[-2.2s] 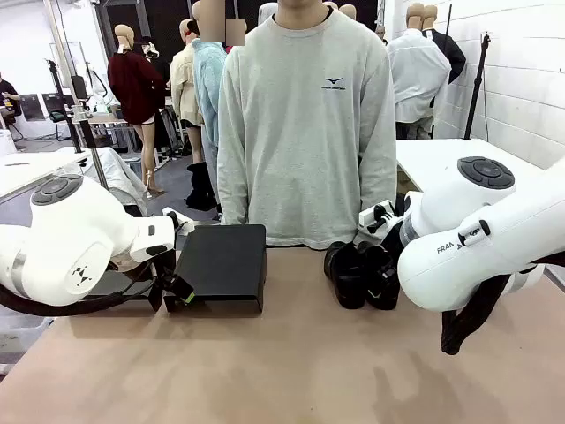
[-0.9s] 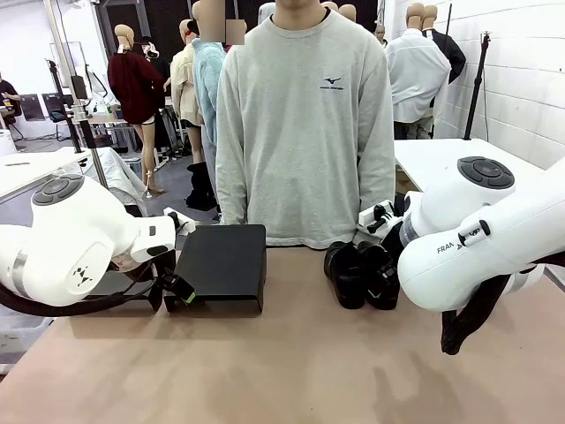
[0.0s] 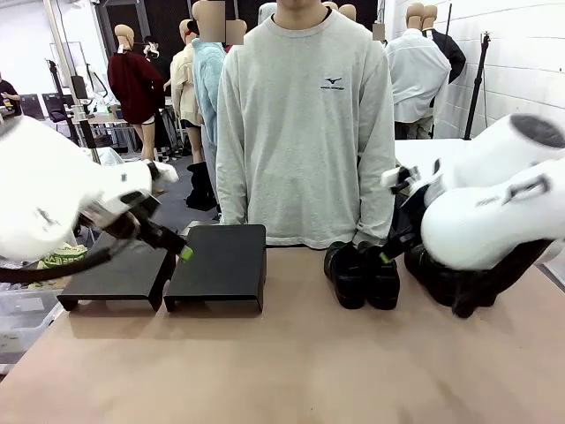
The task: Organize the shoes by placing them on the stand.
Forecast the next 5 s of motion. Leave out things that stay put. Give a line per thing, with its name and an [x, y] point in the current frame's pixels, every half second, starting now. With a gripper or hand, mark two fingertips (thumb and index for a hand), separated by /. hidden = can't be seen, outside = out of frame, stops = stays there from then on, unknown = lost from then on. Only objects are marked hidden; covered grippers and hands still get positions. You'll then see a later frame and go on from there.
black leather loafer: [345, 275] [345, 275] [345, 275] [345, 275] [345, 275] [345, 275] [339, 262] [324, 229] [308, 196] [310, 190] [312, 185]
hand on the right: outside outside outside outside outside [342, 235]/[345, 242] [335, 232]/[342, 241] [329, 205]/[333, 221] [323, 178]/[324, 202] [325, 175]/[325, 199] [327, 172]/[326, 195]
robot's left gripper: [190, 259]/[162, 247] [137, 230]/[112, 224] [112, 218]/[89, 213] [102, 215]/[79, 211] stops
robot's right gripper: [413, 244]/[383, 260] [486, 213]/[457, 221] [512, 204]/[485, 209] [503, 221]/[477, 226] stops

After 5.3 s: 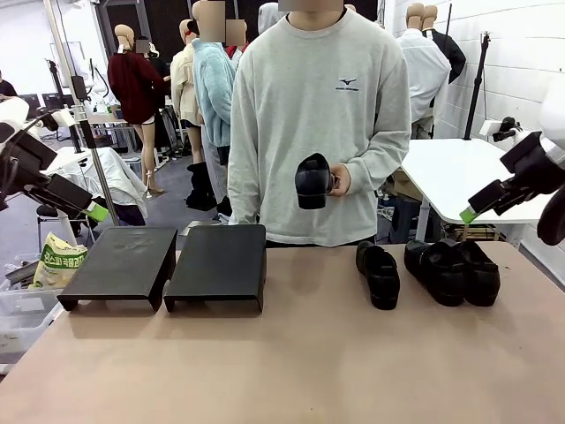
black leather loafer: [313, 181] [315, 178] [311, 176] [309, 174] [304, 168] [313, 174] [317, 170] [312, 155] [311, 151] [314, 154] [316, 157]
wooden shoe brush: hidden hidden [274, 215] [277, 172] [277, 164] [292, 159] [298, 155] [292, 150] stops
hand on the left: outside outside [282, 210]/[270, 224] [275, 153]/[278, 176] [271, 149]/[277, 166] [290, 143]/[296, 158] [300, 136]/[303, 153] [292, 128]/[294, 146] [291, 127]/[292, 145] [294, 129]/[294, 147] [298, 132]/[296, 149]
hand on the right: [328, 170]/[327, 193] [332, 165]/[328, 190] [326, 162]/[324, 188] [325, 160]/[322, 185] [320, 157]/[320, 174] [327, 155]/[327, 176] [330, 150]/[329, 176] [327, 143]/[325, 167] [328, 141]/[325, 164] [331, 143]/[327, 166] [334, 145]/[329, 168]
robot's right gripper: [495, 213]/[465, 219] [483, 216]/[452, 223] [458, 246]/[428, 255] [450, 255]/[421, 264] [445, 256]/[416, 264] [444, 260]/[414, 267] [445, 265]/[414, 270] [447, 263]/[419, 269] [446, 268]/[417, 276] [439, 270]/[417, 276] [431, 274]/[425, 275]

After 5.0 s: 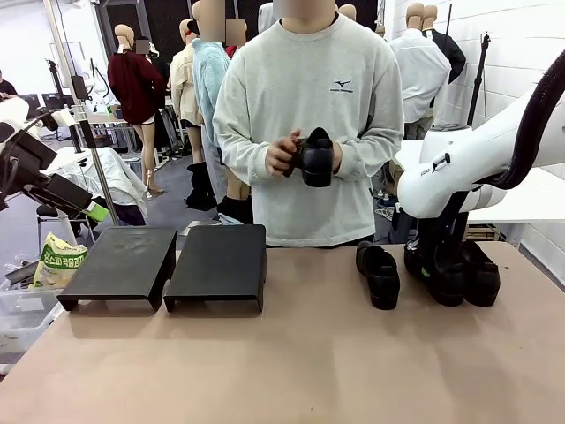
black leather loafer: [435, 272] [447, 250] [455, 234] [452, 238] [449, 241] [389, 261] [338, 303] [329, 339] [330, 357] [328, 365] [328, 366]
wooden shoe brush: [293, 153] [287, 151] [284, 148] [295, 137] [307, 127] [311, 112] hidden [313, 119] stops
hand on the left: [298, 132]/[296, 149] [286, 138]/[291, 153] [279, 142]/[290, 153] [292, 130]/[303, 137] [305, 119]/[315, 122] [309, 107]/[320, 107] outside [310, 113]/[323, 110] [307, 104]/[322, 107] [311, 111]/[324, 111] [309, 107]/[323, 105]
hand on the right: [334, 145]/[329, 168] [330, 142]/[326, 167] [328, 141]/[322, 166] [332, 146]/[311, 164] [335, 151]/[300, 162] [335, 152]/[298, 160] outside outside [338, 155]/[302, 164] stops
robot's right gripper: [431, 274]/[425, 275] [430, 269]/[429, 269] [451, 225]/[449, 226] [452, 232]/[451, 233] [438, 237]/[436, 237] [376, 261]/[374, 261] [314, 300]/[312, 300] [312, 344]/[310, 345] [313, 366]/[311, 366] [313, 375]/[302, 377] [320, 354]/[285, 356]

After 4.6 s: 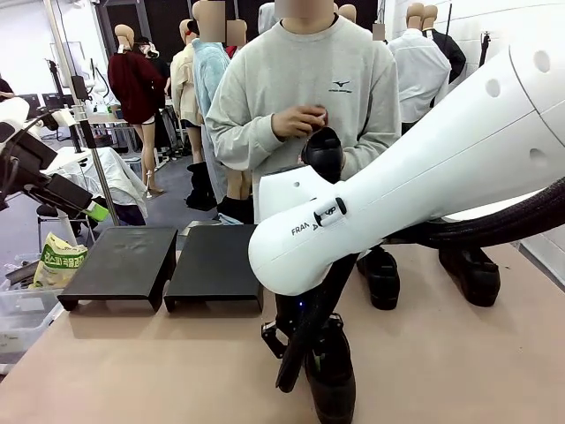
black leather loafer: [322, 155] [320, 158] hidden hidden hidden [313, 155] stops
wooden shoe brush: [312, 122] [310, 115] hidden hidden hidden [326, 122] [330, 128] [329, 133] [327, 138] [324, 136] [312, 121]
hand on the left: [313, 114]/[325, 112] [308, 105]/[323, 103] [313, 107]/[328, 106] [320, 111]/[335, 112] [322, 114]/[339, 118] [318, 116]/[340, 123] [318, 117]/[343, 126] [317, 122]/[343, 133] [315, 126]/[342, 139] [313, 128]/[337, 140] [304, 117]/[320, 122]
hand on the right: [343, 157]/[301, 161] [341, 158]/[303, 164] outside outside outside [333, 156]/[295, 163] stops
robot's left gripper: [103, 217]/[79, 213] [103, 217]/[79, 213] [103, 217]/[79, 213] [103, 217]/[79, 213] [103, 217]/[79, 213] [103, 217]/[79, 213] [103, 217]/[79, 213] [168, 229]/[139, 221] [219, 307]/[184, 295] [219, 311]/[185, 297] [265, 332]/[218, 321]
robot's right gripper: [314, 372]/[299, 374] [322, 348]/[282, 351] [328, 346]/[280, 350] [328, 344]/[279, 348] [354, 285]/[305, 292] [463, 283]/[413, 289] [529, 312]/[473, 311] stops

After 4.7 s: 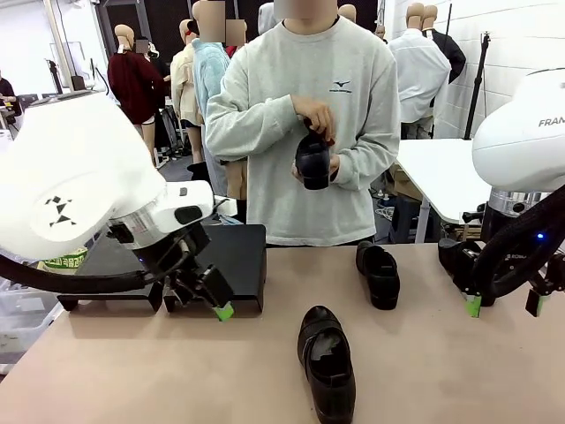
black leather loafer: [313, 161] [312, 156] [312, 149] [313, 147] [314, 148] [313, 148] [313, 148] [313, 144] [316, 147] [320, 151] [314, 150]
black leather loafer: [328, 366] [328, 366] [328, 366] [328, 366] [328, 366] [328, 366] [328, 366] [328, 366] [303, 338] [226, 305] [144, 248]
wooden shoe brush: [320, 132] [307, 113] [304, 122] [297, 143] [284, 145] hidden [286, 105] [296, 180] [292, 185] [285, 174] [319, 170]
hand on the left: [313, 127]/[332, 138] [298, 110]/[312, 111] [297, 115]/[308, 116] [291, 132]/[301, 140] [279, 145]/[287, 155] [282, 177]/[287, 190] [284, 122]/[289, 117] [299, 173]/[298, 182] [292, 175]/[297, 195] [279, 166]/[293, 185] [314, 176]/[335, 176]
hand on the right: [333, 159]/[294, 168] [331, 157]/[295, 166] [330, 154]/[296, 163] [330, 154]/[297, 163] [331, 155]/[296, 163] [330, 155]/[295, 161] [329, 155]/[295, 161] [330, 153]/[295, 160] [334, 155]/[299, 163] [339, 155]/[301, 163] [334, 147]/[299, 164]
robot's left gripper: [227, 315]/[192, 299] [280, 347]/[228, 342] [311, 356]/[259, 360] [317, 358]/[267, 364] [331, 369]/[282, 376] [333, 380]/[287, 386] [325, 384]/[302, 387] [314, 387]/[312, 388] [318, 366]/[316, 366] [203, 324]/[201, 324] [120, 266]/[118, 266]

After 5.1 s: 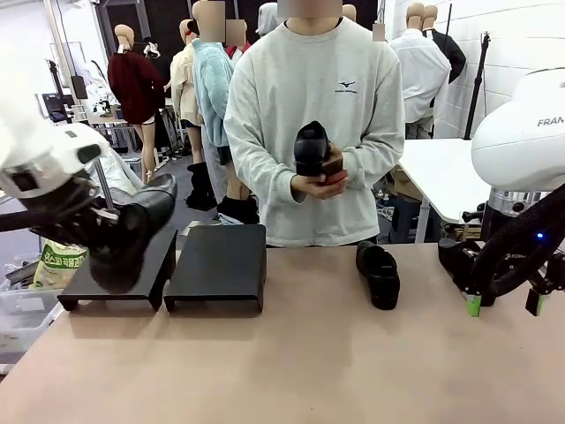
black leather loafer: [313, 149] [330, 158] [318, 154] [317, 155] [319, 157] [322, 158] [318, 156] [317, 157] [330, 165] [325, 165] [331, 165]
black leather loafer: [131, 235] [102, 222] [106, 226] [102, 231] [97, 230] [97, 225] [99, 231] [99, 238] [97, 244] [94, 246] [93, 249]
wooden shoe brush: [328, 170] [265, 176] [317, 182] [328, 192] [318, 194] [296, 192] [298, 195] [298, 151] [313, 135] [315, 130] [318, 133]
hand on the left: [323, 178]/[345, 175] [251, 173]/[276, 183] [308, 185]/[329, 195] [319, 194]/[336, 207] [308, 193]/[325, 209] [286, 189]/[302, 208] [287, 193]/[302, 212] [291, 140]/[300, 159] [314, 126]/[323, 137] [312, 121]/[323, 128] [321, 125]/[333, 128]
hand on the right: [332, 146]/[298, 165] [348, 160]/[308, 166] [337, 153]/[303, 168] [335, 153]/[301, 168] [337, 156]/[304, 170] [341, 153]/[306, 170] [337, 142]/[309, 168] [336, 151]/[307, 168] [350, 162]/[307, 172] [346, 161]/[305, 172] [353, 162]/[309, 171]
robot's left gripper: [109, 257]/[107, 257] [73, 239]/[71, 240] [76, 245]/[74, 245] [80, 259]/[78, 259] [75, 248]/[73, 249] [74, 241]/[72, 241] [77, 248]/[75, 248] [78, 254]/[76, 254] [76, 258]/[74, 259] [75, 261]/[73, 261] [78, 260]/[68, 262]

